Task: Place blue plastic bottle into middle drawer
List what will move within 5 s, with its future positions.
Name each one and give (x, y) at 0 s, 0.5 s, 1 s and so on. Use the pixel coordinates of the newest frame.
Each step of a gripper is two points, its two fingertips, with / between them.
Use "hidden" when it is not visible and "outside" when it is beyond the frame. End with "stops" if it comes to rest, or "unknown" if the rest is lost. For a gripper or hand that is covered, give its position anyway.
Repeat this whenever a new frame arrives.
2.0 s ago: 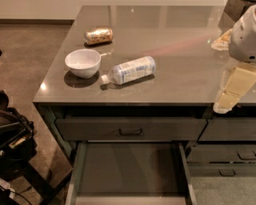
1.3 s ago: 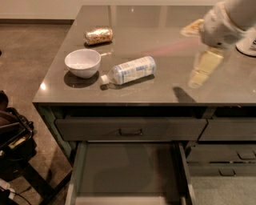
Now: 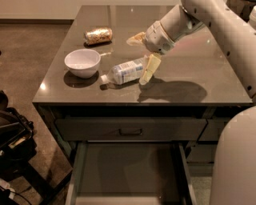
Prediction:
blue-labelled plastic bottle: (131, 71) (130, 71) (130, 71) (129, 71) (129, 71) (129, 71) (129, 69) (129, 67) (130, 67) (130, 67) (128, 66)
robot gripper: (127, 42)/(142, 83) (127, 48)/(139, 78) (126, 54)/(135, 72) (126, 60)/(132, 67) (127, 61)/(132, 65) (128, 61)/(132, 65) (127, 51)/(138, 74) (125, 40)/(142, 82) (118, 45)/(136, 82) (111, 51)/(130, 84) (110, 59)/(120, 80)

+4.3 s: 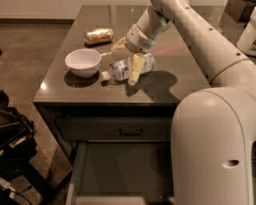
blue-labelled plastic bottle: (130, 68) (129, 67) (127, 66) (128, 67) (131, 69) (128, 62) (120, 68) (129, 83) (129, 98) (129, 114) (132, 134)
robot gripper: (112, 49)/(132, 84) (109, 56)/(124, 82) (110, 61)/(119, 79) (112, 63)/(119, 78) (114, 65)/(123, 81) (110, 50)/(116, 72) (104, 50)/(106, 78) (115, 65)/(113, 91) (116, 81)/(113, 106) (117, 96)/(113, 121) (124, 119)/(119, 140)

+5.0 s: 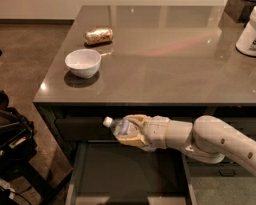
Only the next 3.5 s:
blue-labelled plastic bottle: (132, 134) (131, 141) (130, 161) (128, 173) (126, 178) (126, 178) (126, 177) (120, 185)
robot gripper: (124, 119)/(119, 140) (124, 125)/(118, 146) (126, 145)/(118, 163) (125, 157)/(115, 172) (124, 161)/(114, 176) (124, 161)/(114, 176) (125, 161)/(114, 175) (136, 156)/(109, 187)

